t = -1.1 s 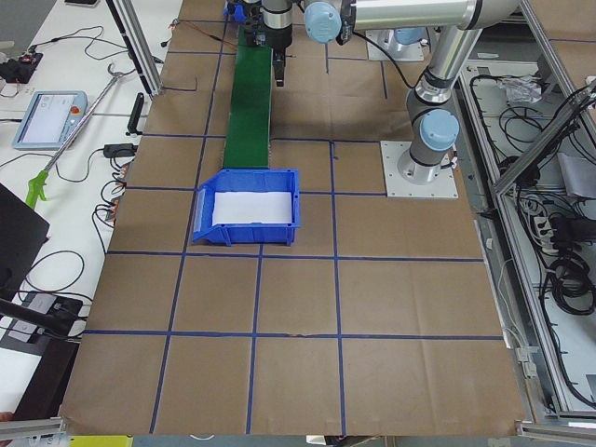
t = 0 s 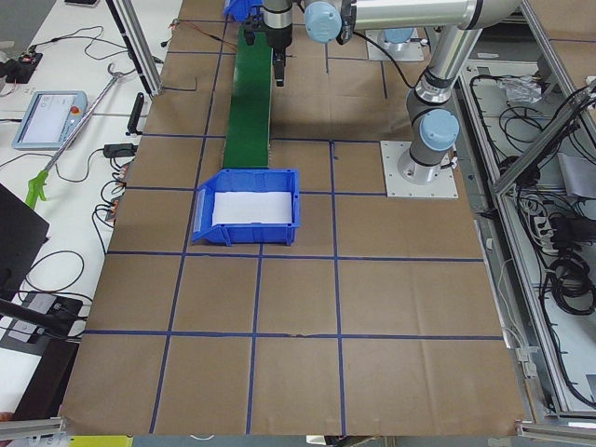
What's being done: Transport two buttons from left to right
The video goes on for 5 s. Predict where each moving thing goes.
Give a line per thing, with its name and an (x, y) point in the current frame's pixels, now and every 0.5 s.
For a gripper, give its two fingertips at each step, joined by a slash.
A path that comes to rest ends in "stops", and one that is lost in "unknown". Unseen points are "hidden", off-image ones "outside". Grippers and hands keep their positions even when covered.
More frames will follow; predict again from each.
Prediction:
robot's right gripper: outside outside outside outside (255, 2)/outside outside outside outside outside outside outside

